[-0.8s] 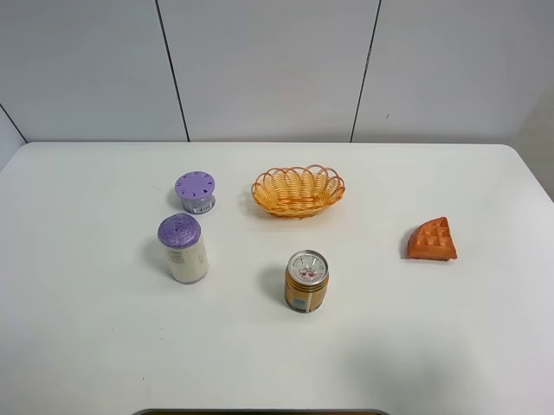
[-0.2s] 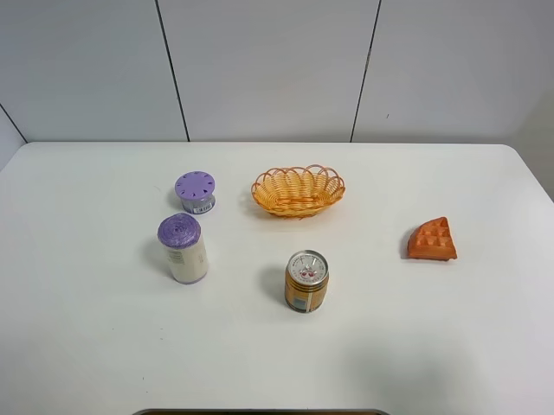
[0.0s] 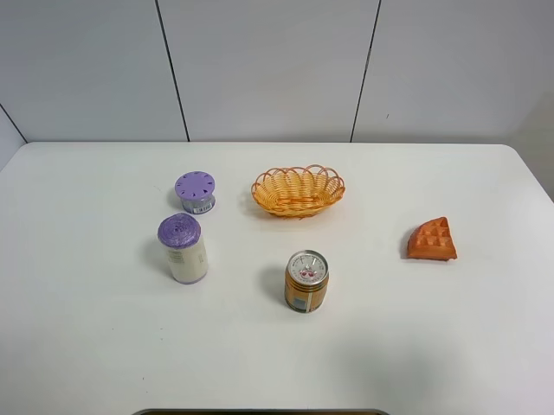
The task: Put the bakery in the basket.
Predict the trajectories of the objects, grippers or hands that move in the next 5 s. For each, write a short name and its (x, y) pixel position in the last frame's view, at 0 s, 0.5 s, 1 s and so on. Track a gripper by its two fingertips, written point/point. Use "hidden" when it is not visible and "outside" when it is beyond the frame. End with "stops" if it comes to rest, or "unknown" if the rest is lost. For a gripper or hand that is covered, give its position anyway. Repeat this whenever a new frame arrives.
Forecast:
orange waffle wedge: (432, 240) (432, 240) (432, 240) (432, 240) (432, 240) (432, 240) (432, 240) (433, 240) (432, 238) (440, 214) (401, 142)
black robot gripper: outside (550, 201)/(552, 212) (467, 179)/(552, 182) (447, 203)/(524, 208) (424, 223)/(491, 229) (404, 240)/(464, 247) (400, 249)/(458, 257) (407, 251)/(456, 252) (406, 249)/(454, 250) (413, 223)/(463, 226) (373, 152)/(425, 152)

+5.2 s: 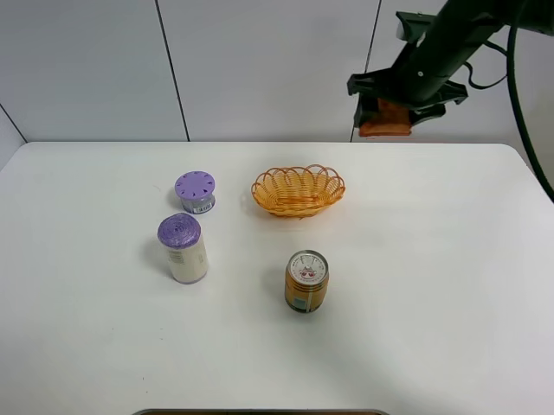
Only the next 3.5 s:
orange waffle wedge: (386, 117) (314, 152) (306, 185) (302, 190) stops
black robot gripper: (357, 127)/(410, 126) (290, 161)/(336, 158) (285, 192)/(328, 188) (275, 195)/(326, 195) (289, 162)/(348, 159) (357, 73)/(436, 59) (459, 121)/(507, 116) outside

